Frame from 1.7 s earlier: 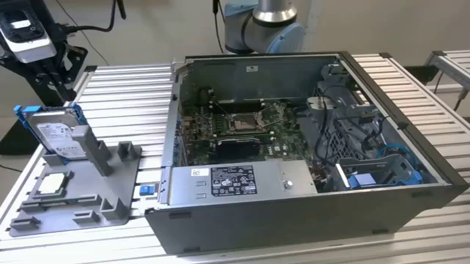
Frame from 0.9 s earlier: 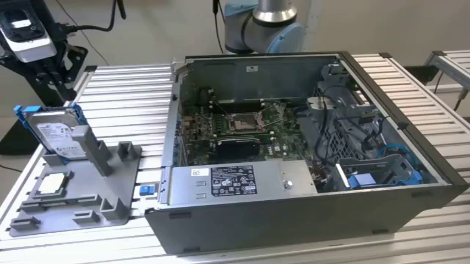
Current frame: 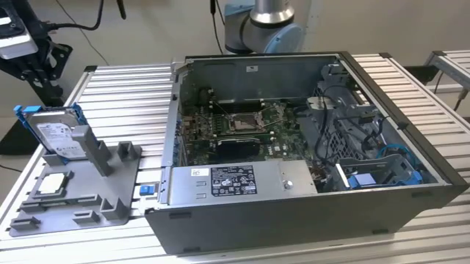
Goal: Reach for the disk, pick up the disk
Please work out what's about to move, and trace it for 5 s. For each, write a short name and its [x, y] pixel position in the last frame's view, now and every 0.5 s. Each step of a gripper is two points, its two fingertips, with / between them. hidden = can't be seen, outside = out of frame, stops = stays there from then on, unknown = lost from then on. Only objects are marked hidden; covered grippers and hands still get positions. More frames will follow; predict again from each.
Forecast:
gripper: [55, 99]/[55, 99] [44, 98]/[44, 98] [33, 99]/[33, 99] [29, 99]/[29, 99] [27, 100]/[27, 100] stops

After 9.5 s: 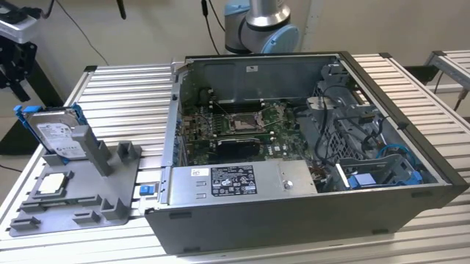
gripper: [23, 103]/[23, 103] [23, 103]/[23, 103] [23, 103]/[23, 103] [22, 103]/[22, 103] [22, 104]/[22, 104] [22, 104]/[22, 104] [22, 104]/[22, 104] [22, 104]/[22, 104] [22, 104]/[22, 104] [25, 97]/[16, 108] [29, 85]/[5, 114]

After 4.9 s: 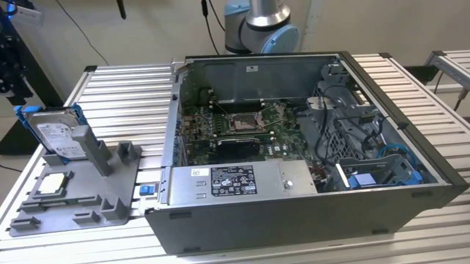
gripper: [29, 85]/[5, 114] [30, 87]/[7, 116] [33, 90]/[10, 119] [35, 93]/[13, 122] [35, 93]/[13, 122] [36, 94]/[14, 123] [39, 96]/[17, 125] [41, 99]/[21, 128] [43, 102]/[23, 131] [45, 106]/[26, 134] [48, 109]/[29, 138]

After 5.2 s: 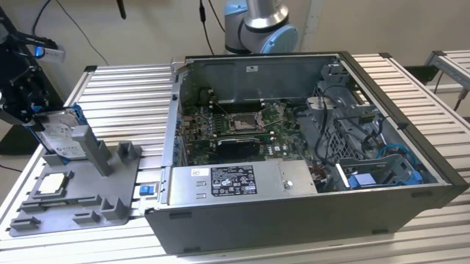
gripper: [49, 110]/[30, 139] [51, 113]/[33, 142] [53, 116]/[36, 145] [55, 119]/[38, 148] [56, 120]/[40, 148] [52, 137]/[52, 137] stops

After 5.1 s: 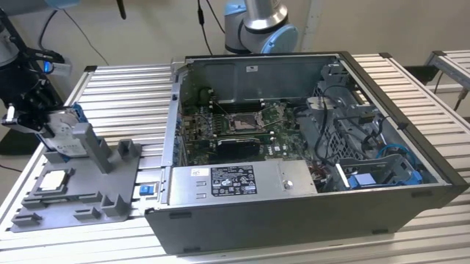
hard disk in blue caddy: [62, 132] [62, 132] [62, 132] [62, 132] [62, 131] [60, 128] [58, 125] [56, 121] [53, 118] [51, 114] [48, 110]
gripper: [51, 136]/[51, 136] [51, 136]/[51, 136] [51, 136]/[51, 136] [51, 136]/[51, 136] [50, 135]/[50, 135] [48, 132]/[48, 132] [46, 129]/[46, 129] [43, 125]/[43, 125] [40, 121]/[40, 121] [37, 118]/[37, 118] [34, 114]/[34, 114]

